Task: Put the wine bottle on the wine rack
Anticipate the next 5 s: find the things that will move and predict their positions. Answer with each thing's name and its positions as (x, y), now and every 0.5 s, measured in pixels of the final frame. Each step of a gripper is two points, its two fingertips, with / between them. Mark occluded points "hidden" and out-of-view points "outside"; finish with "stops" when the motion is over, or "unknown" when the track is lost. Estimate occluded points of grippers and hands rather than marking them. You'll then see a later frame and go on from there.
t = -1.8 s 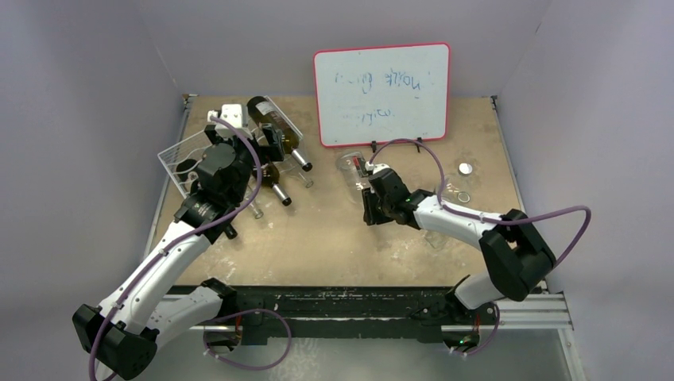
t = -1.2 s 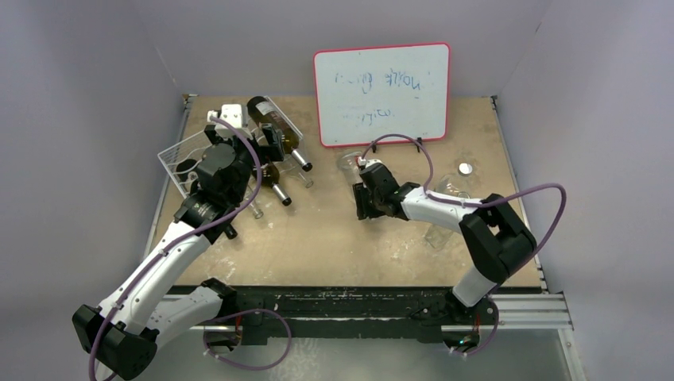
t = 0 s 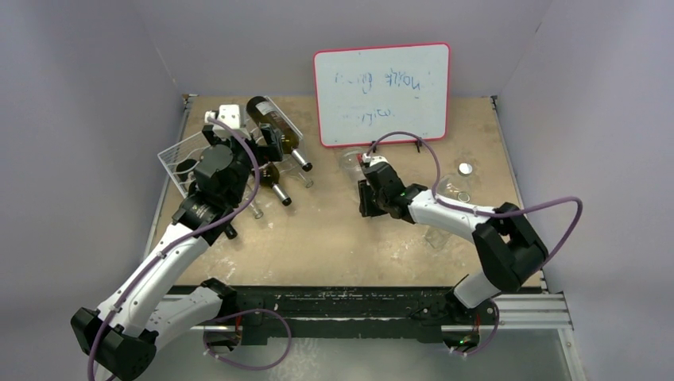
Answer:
clear round-shouldered glass bottle: (356, 174) (340, 147) (318, 125) (260, 136) (243, 137) stops
robot's left gripper: (241, 130)/(277, 130) (236, 130)/(272, 129) (209, 132)/(246, 124) (172, 151)/(205, 129) (169, 154)/(201, 130) (171, 154)/(203, 130) (171, 154)/(203, 130) (170, 154)/(202, 130) (173, 152)/(205, 129) (186, 148)/(219, 128) (192, 147)/(226, 129)
robot's right gripper: (361, 209)/(370, 207) (363, 193)/(372, 191) (319, 162)/(329, 159) (268, 172)/(277, 167) (263, 172)/(272, 167) (263, 170)/(271, 164) (248, 153)/(266, 143) (247, 130)/(268, 118) (327, 129)/(354, 122) (422, 156)/(451, 164) (453, 185)/(477, 200)

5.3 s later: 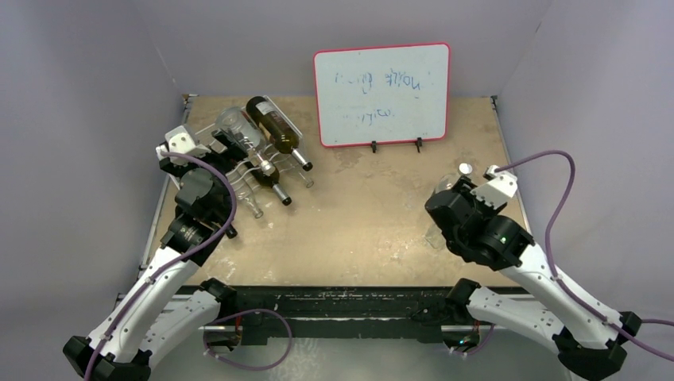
slim clear glass bottle: (445, 222) (441, 220) (416, 202) (383, 187) (353, 174) (340, 172) (332, 179) (323, 189) (319, 201) stops
robot's left gripper: (193, 147)/(227, 129) (198, 144)/(232, 128) (258, 134)/(292, 138) (323, 161)/(340, 187) (331, 174)/(348, 201) (334, 174)/(348, 202) (329, 183)/(337, 202) (309, 184)/(317, 204) (301, 182)/(305, 201) stops
robot's right gripper: (452, 192)/(473, 204) (452, 191)/(464, 196) (419, 170)/(431, 170) (384, 154)/(396, 152) (359, 145)/(369, 140) (346, 152)/(355, 145) (341, 161)/(358, 145) (336, 166)/(357, 147) (319, 190)/(337, 172) (315, 206)/(330, 190) (312, 214)/(322, 202)

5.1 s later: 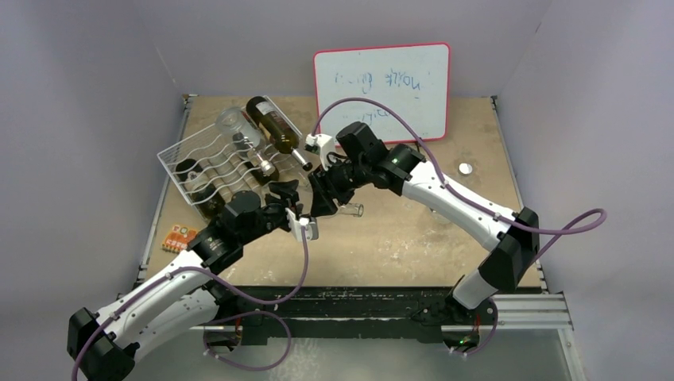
slim clear glass bottle: (317, 205) (318, 179) (314, 141) (260, 141) (231, 150) (219, 156) stops
robot's left gripper: (299, 184)/(303, 203) (296, 168)/(307, 201) (222, 125)/(266, 136) (158, 106)/(206, 98) (166, 110)/(215, 104) (171, 112)/(220, 107) (173, 112)/(221, 107) (184, 111)/(232, 107) (182, 111)/(230, 107) (182, 114)/(230, 110) (189, 115)/(236, 113)
robot's right gripper: (312, 212)/(323, 201) (320, 195)/(334, 183) (318, 159)/(335, 149) (269, 172)/(286, 162) (226, 170)/(243, 160) (221, 175)/(237, 164) (221, 179)/(237, 168) (214, 172)/(237, 158) (213, 160)/(238, 144) (249, 180)/(259, 172) (252, 213)/(258, 207)

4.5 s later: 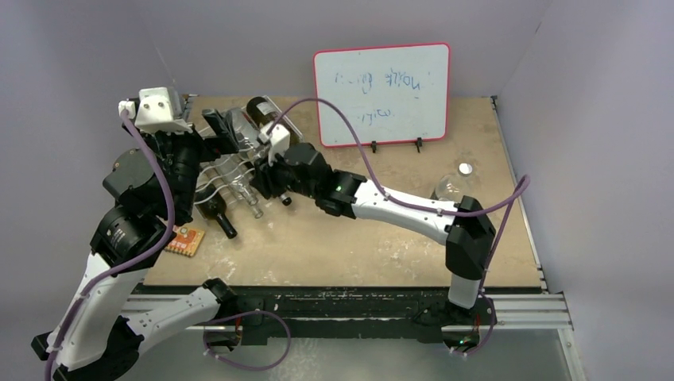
clear bottle with dark label and silver cap: (450, 195) (450, 195) (450, 195) (450, 195) (450, 195) (450, 195) (450, 195) (450, 195) (450, 195) (450, 195) (436, 195)
robot's left gripper: (182, 114)/(230, 110) (188, 115)/(236, 113) (187, 116)/(235, 113) (186, 116)/(234, 113) (187, 116)/(234, 113) (188, 116)/(235, 113) (189, 118)/(236, 116) (215, 140)/(257, 140) (229, 143)/(269, 144) (233, 143)/(272, 145) (245, 145)/(283, 149)
robot's right gripper: (250, 182)/(259, 174) (252, 213)/(258, 207) (245, 205)/(250, 201) (242, 205)/(247, 201) (244, 197)/(248, 193) (241, 200)/(248, 193) (274, 176)/(291, 164) (391, 126)/(418, 129) (453, 144)/(482, 156) (452, 163)/(470, 170) (451, 170)/(462, 174)

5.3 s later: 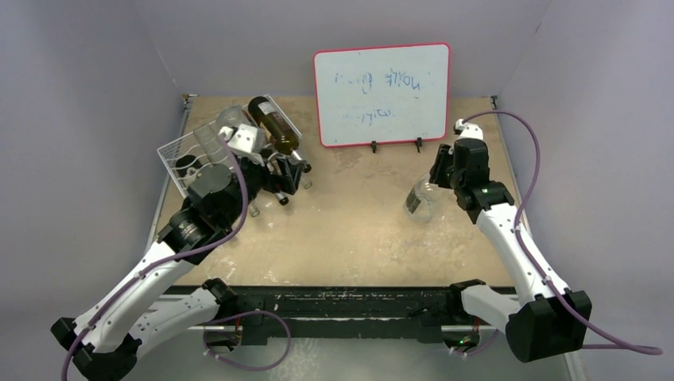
clear bottle with dark label and silver cap: (427, 195) (399, 193) (384, 191) (366, 192) (351, 193) (344, 192) (343, 188) (343, 186) (343, 184) (352, 180) (349, 153)
robot's left gripper: (273, 149)/(305, 160) (314, 173)/(338, 185) (317, 177)/(342, 185) (310, 169)/(337, 176) (300, 162)/(329, 170) (294, 159)/(324, 168) (286, 153)/(318, 162) (283, 153)/(315, 162) (280, 152)/(313, 162) (274, 148)/(309, 156) (264, 136)/(300, 136)
robot's right gripper: (431, 170)/(442, 172) (403, 170)/(413, 171) (399, 172)/(407, 173) (376, 189)/(384, 189) (357, 202)/(365, 200) (356, 220)/(364, 217) (356, 219)/(365, 216) (355, 217)/(367, 212) (353, 213)/(364, 209) (360, 212)/(368, 209) (364, 192)/(373, 189)

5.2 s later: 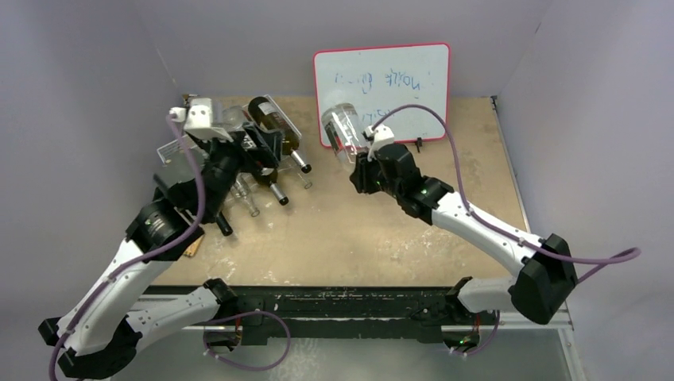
clear bottle with dark label and silver cap: (348, 139) (264, 140) (201, 161) (197, 165) (194, 165) (193, 164) (186, 165) stops
robot's left gripper: (244, 130)/(281, 129) (164, 118)/(201, 113) (145, 129)/(183, 123) (145, 131)/(184, 125) (143, 132)/(182, 124) (141, 132)/(180, 125) (142, 132)/(181, 125) (144, 132)/(183, 124) (170, 154)/(212, 150) (176, 177)/(216, 171) (141, 170)/(183, 160)
robot's right gripper: (350, 177)/(360, 173) (259, 175)/(269, 170) (213, 196)/(222, 190) (206, 196)/(215, 191) (196, 188)/(207, 182) (198, 176)/(209, 171) (183, 184)/(200, 175) (183, 183)/(202, 172) (264, 187)/(287, 176) (383, 167)/(411, 169) (427, 155)/(458, 160)

